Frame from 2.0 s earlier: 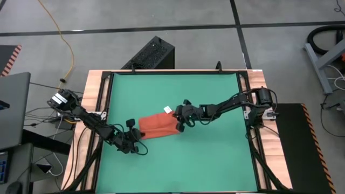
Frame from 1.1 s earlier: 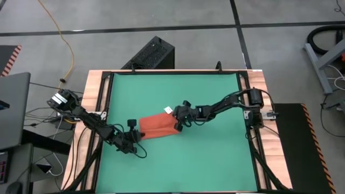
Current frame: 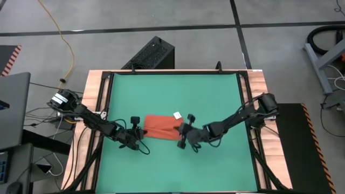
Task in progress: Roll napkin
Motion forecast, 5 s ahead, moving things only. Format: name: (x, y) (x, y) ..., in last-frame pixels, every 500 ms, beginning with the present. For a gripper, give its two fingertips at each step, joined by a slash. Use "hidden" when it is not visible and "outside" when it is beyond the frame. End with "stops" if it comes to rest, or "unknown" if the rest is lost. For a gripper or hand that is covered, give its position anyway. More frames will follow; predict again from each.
robot's right gripper: (174, 129)/(174, 128) (174, 134)/(174, 134) (176, 132)/(177, 132) (176, 132)/(176, 132) (176, 133)/(176, 132) (176, 133)/(176, 132) (174, 132)/(175, 130) (172, 140)/(173, 138) (174, 136)/(174, 136) (175, 141)/(175, 140) (179, 143)/(179, 135)

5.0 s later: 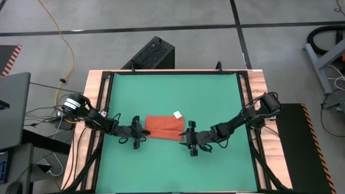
robot's left gripper: (148, 135)/(148, 135) (148, 135)/(148, 135) (147, 136)/(147, 136) (150, 140)/(150, 140) (153, 135)/(153, 135) (158, 131)/(158, 131) (156, 129)/(156, 129) (152, 139)/(152, 139) (151, 141)/(151, 141) stops
robot's right gripper: (179, 143)/(179, 135) (180, 143)/(180, 132) (182, 135)/(183, 129) (183, 136)/(183, 135) (181, 138)/(181, 137) (181, 139)/(181, 138) (181, 144)/(182, 143) (180, 141)/(181, 140) (179, 135)/(180, 134) (178, 129)/(179, 129) (177, 124)/(177, 124)

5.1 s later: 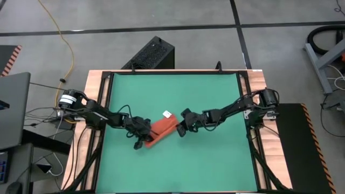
robot's left gripper: (150, 143)/(150, 143) (152, 142)/(152, 142) (158, 133)/(158, 133) (163, 125)/(163, 125) (162, 128)/(162, 128) (163, 128)/(163, 128) (168, 130)/(168, 130) (171, 133)/(171, 133) stops
robot's right gripper: (177, 124)/(177, 123) (177, 125)/(178, 124) (179, 126)/(179, 125) (178, 126)/(178, 126) (177, 125)/(178, 124) (177, 121)/(178, 121) (175, 124)/(176, 123) (182, 128)/(182, 127) (185, 133)/(186, 132) (185, 129)/(186, 129) (184, 127)/(184, 126)

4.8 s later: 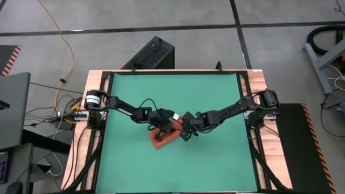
orange cloth napkin: (167, 132) (167, 132) (167, 133) (166, 133) (165, 134) (165, 136) (165, 142) (164, 140) stops
robot's left gripper: (171, 133)/(171, 133) (171, 134)/(171, 134) (171, 131)/(171, 131) (166, 131)/(166, 131) (158, 137)/(158, 137) (153, 144)/(153, 144) (151, 146)/(151, 146) (151, 146)/(151, 146) (151, 138)/(151, 138) (163, 129)/(163, 129) (167, 135)/(167, 135)
robot's right gripper: (184, 128)/(184, 127) (183, 124)/(183, 124) (183, 128)/(183, 127) (183, 132)/(184, 132) (184, 134)/(184, 133) (181, 136)/(182, 135) (184, 142)/(184, 141) (181, 136)/(182, 135) (181, 136)/(181, 135) (180, 136)/(180, 136) (179, 133)/(179, 132)

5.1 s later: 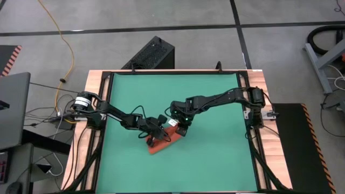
robot's left gripper: (167, 136)/(167, 136) (167, 137)/(167, 137) (167, 138)/(167, 138) (167, 137)/(167, 137) (164, 133)/(164, 133) (161, 140)/(161, 140) (159, 146)/(159, 146) (155, 144)/(155, 144) (152, 146)/(152, 146) stops
robot's right gripper: (179, 132)/(179, 131) (176, 128)/(177, 127) (174, 125)/(174, 124) (173, 125)/(173, 125) (174, 128)/(174, 127) (175, 128)/(175, 127) (174, 128)/(175, 127) (175, 128)/(175, 127) (174, 126)/(175, 124) (174, 121)/(176, 118) (166, 129)/(166, 124)

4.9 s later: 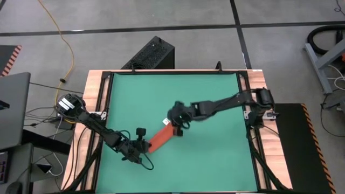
orange cloth napkin: (162, 137) (162, 136) (163, 129) (163, 119) (164, 118) (165, 118) (166, 118) (166, 120) (167, 123) stops
robot's left gripper: (152, 145)/(152, 145) (147, 142)/(147, 142) (148, 134)/(148, 134) (147, 121)/(147, 121) (150, 119)/(150, 119) (158, 119)/(158, 119) (161, 119)/(161, 119) (160, 121)/(160, 121) (157, 122)/(157, 122) (155, 122)/(155, 122) (156, 125)/(156, 125)
robot's right gripper: (168, 123)/(169, 119) (172, 126)/(173, 123) (176, 124)/(177, 121) (170, 120)/(170, 118) (169, 111)/(170, 109) (173, 111)/(174, 108) (176, 110)/(177, 108) (175, 117)/(176, 115) stops

